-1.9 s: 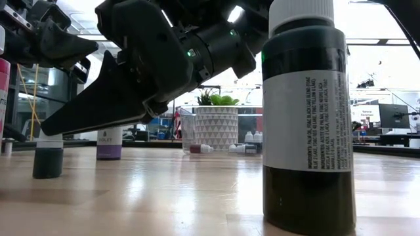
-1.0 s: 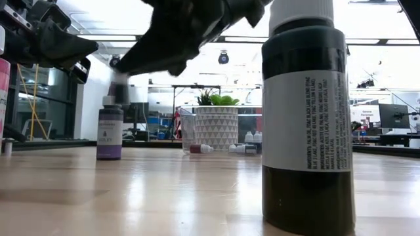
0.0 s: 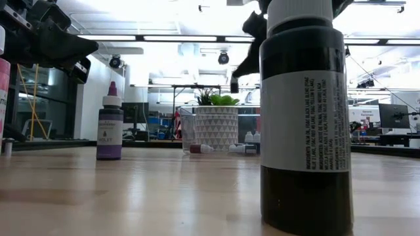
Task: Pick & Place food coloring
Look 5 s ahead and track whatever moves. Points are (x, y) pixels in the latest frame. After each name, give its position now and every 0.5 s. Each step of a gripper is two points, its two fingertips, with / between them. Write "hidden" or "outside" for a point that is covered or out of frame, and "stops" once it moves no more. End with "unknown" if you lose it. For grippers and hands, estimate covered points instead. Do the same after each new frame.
small dark green bottle: (234, 84) (240, 116) (236, 133) (233, 138) stops
right gripper: (232, 74)/(236, 75) (237, 107)/(241, 109) (232, 125)/(236, 125) (229, 128)/(234, 128) (229, 125)/(235, 126) (228, 106)/(234, 108) (208, 74)/(215, 72) (173, 77)/(181, 78) (134, 89)/(145, 94) (106, 92)/(120, 101) (100, 93)/(114, 100)

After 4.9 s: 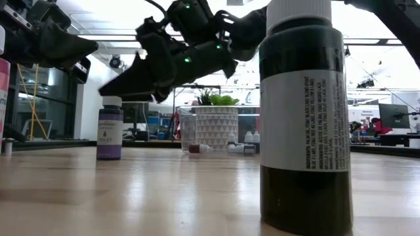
violet food coloring bottle: (110, 123) (110, 123) (118, 112) (153, 66) (195, 59) (202, 89) (210, 119) (206, 128) (202, 129) stops
right gripper: (100, 91)/(114, 99) (102, 98)/(112, 102) (110, 88)/(120, 92) (146, 44)/(154, 48) (188, 40)/(194, 42) (196, 71)/(201, 73) (204, 103)/(209, 105) (199, 112)/(205, 114) (197, 111)/(204, 115) (202, 88)/(209, 89) (208, 52)/(214, 47)

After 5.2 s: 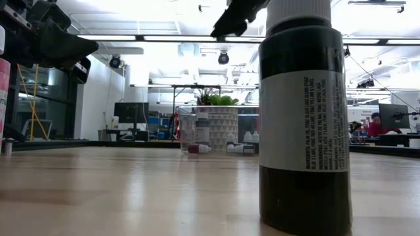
blue food coloring bottle: hidden hidden hidden hidden hidden hidden (257, 105) (234, 63) (234, 67) (238, 78) (232, 99)
right gripper: (211, 35)/(216, 27) (251, 37)/(261, 29) (271, 63)/(299, 62) (278, 84)/(308, 84) (279, 88)/(304, 88) (280, 87)/(296, 87) (259, 71)/(270, 74) (234, 39)/(245, 42) (233, 47)/(241, 50) (234, 62)/(241, 64) (227, 83)/(233, 84)

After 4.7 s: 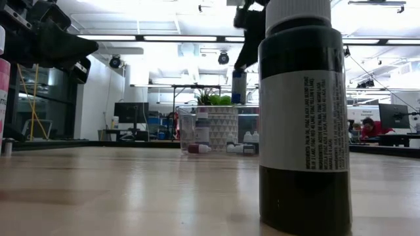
blue food coloring bottle: (240, 82) (228, 107) (219, 129) stops
right gripper: (235, 67)/(241, 68) (223, 91)/(229, 92) (213, 113)/(220, 114) (211, 113)/(218, 114) (211, 113)/(222, 113) (208, 83)/(223, 88) (206, 54)/(223, 63) (203, 30)/(223, 43) outside outside outside

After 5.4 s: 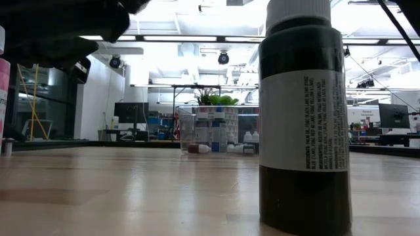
pink food coloring bottle: (0, 98) (0, 98) (0, 98) (10, 89) (35, 65) (60, 41) (109, 36) (164, 60) (186, 74) (196, 82) (205, 89)
right gripper: (0, 28)/(13, 41) (0, 34)/(6, 51) (0, 31)/(3, 51) (0, 28)/(2, 50) outside outside outside (154, 41)/(164, 41) (177, 59)/(185, 59) (189, 66)/(196, 66) (201, 70)/(207, 71)

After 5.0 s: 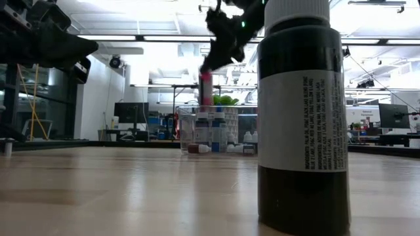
pink food coloring bottle: (205, 89) (207, 101) (204, 111) (201, 121) (198, 128) stops
right gripper: (201, 70)/(207, 71) (201, 86)/(207, 87) (197, 95)/(206, 95) (193, 105)/(204, 104) (192, 108)/(204, 108) (205, 72)/(221, 75) (223, 39)/(245, 41) (250, 26)/(293, 17) (264, 15)/(336, 2) (255, 22)/(354, 5) (253, 20)/(354, 5)

